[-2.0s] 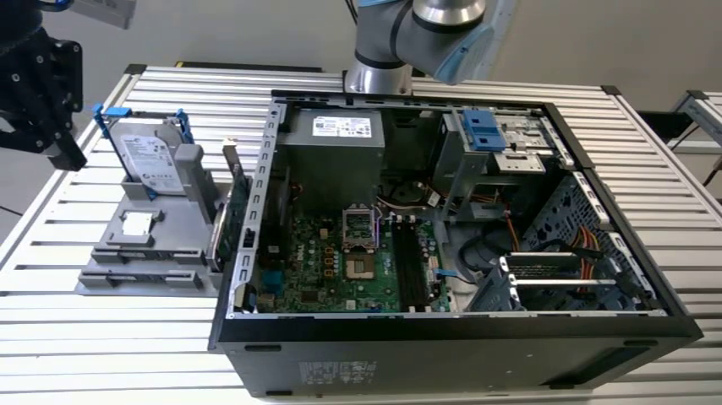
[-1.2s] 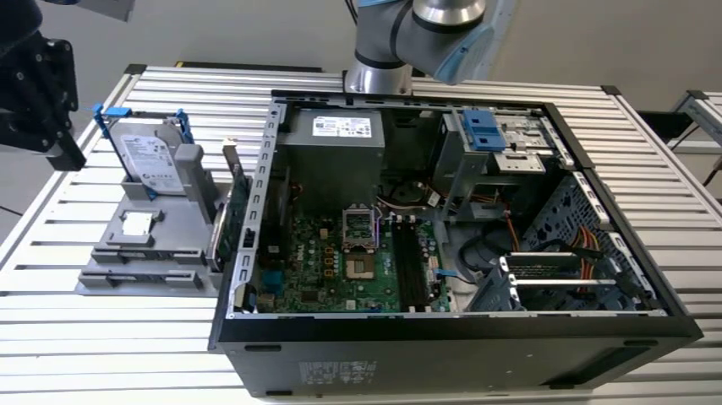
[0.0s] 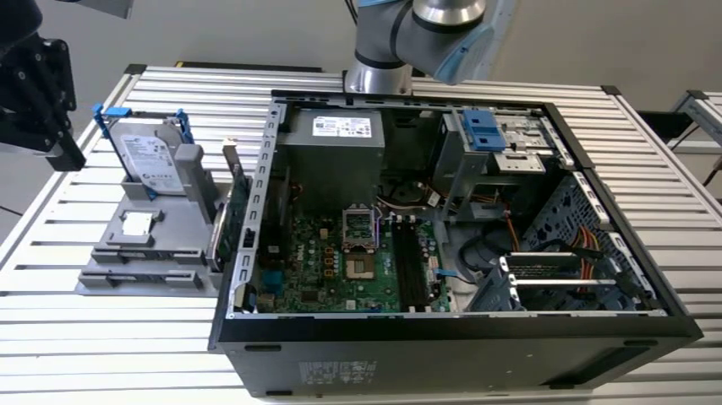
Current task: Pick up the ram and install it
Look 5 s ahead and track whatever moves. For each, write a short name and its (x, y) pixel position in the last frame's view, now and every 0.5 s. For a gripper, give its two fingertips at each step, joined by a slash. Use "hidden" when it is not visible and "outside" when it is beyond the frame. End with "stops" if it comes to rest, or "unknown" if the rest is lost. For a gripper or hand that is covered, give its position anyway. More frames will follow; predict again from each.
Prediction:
gripper: (73, 166)/(73, 166) (82, 125)/(48, 191) (82, 125)/(48, 191) (82, 125)/(48, 191) (83, 126)/(50, 192) (86, 126)/(53, 193) (88, 128)/(54, 195) (89, 130)/(55, 196) (90, 130)/(55, 197) (91, 133)/(57, 199) (93, 136)/(60, 202)

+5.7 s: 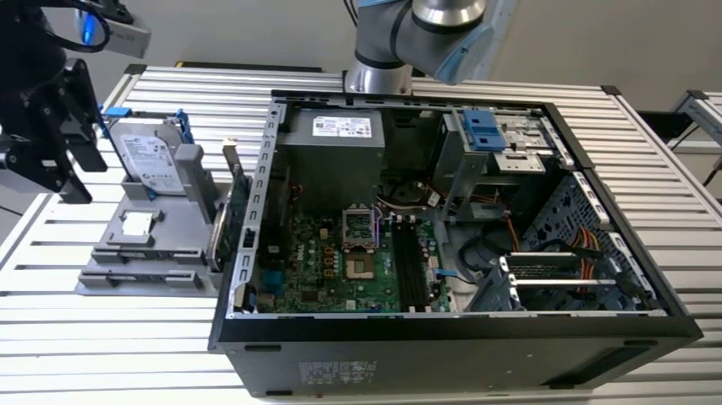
gripper: (99, 145)/(66, 211) (101, 149)/(69, 215) (103, 153)/(72, 218) (105, 155)/(74, 221) (106, 157)/(75, 222) (107, 160)/(77, 224) (109, 163)/(79, 227) (111, 166)/(82, 230) (112, 169)/(83, 233) (114, 172)/(86, 236) (116, 175)/(88, 239)

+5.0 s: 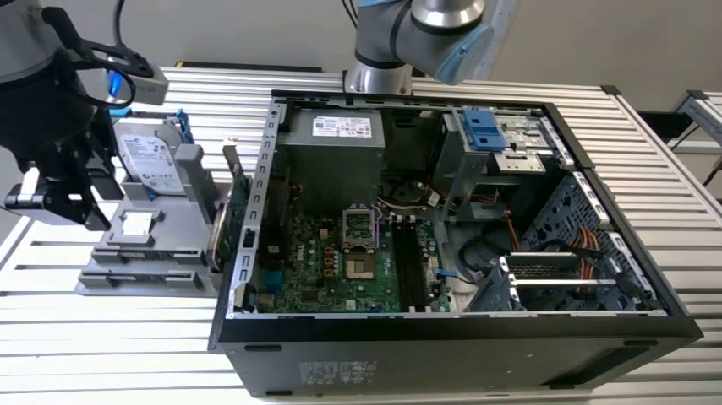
gripper: (116, 175)/(88, 239) (118, 178)/(91, 242) (120, 181)/(93, 245) (122, 184)/(96, 247) (123, 186)/(98, 249) (125, 188)/(100, 251) (126, 191)/(102, 253) (128, 193)/(103, 255) (129, 195)/(105, 257) stops

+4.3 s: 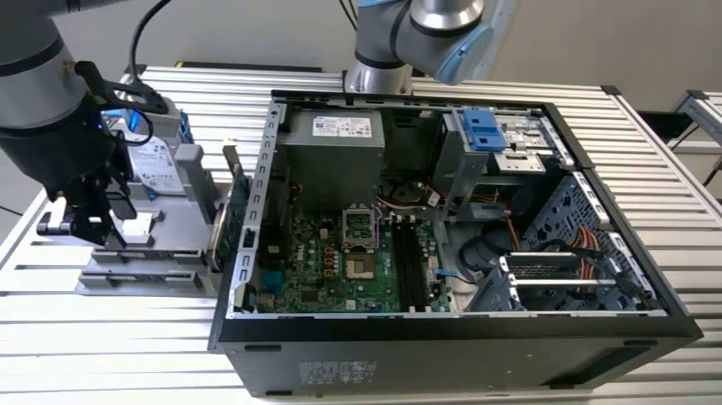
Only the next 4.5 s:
gripper: (130, 196)/(106, 258) (131, 198)/(108, 260) (132, 200)/(109, 261) (134, 202)/(110, 263) (135, 204)/(112, 265) (136, 206)/(113, 267) (137, 208)/(115, 269) (138, 210)/(116, 270) stops

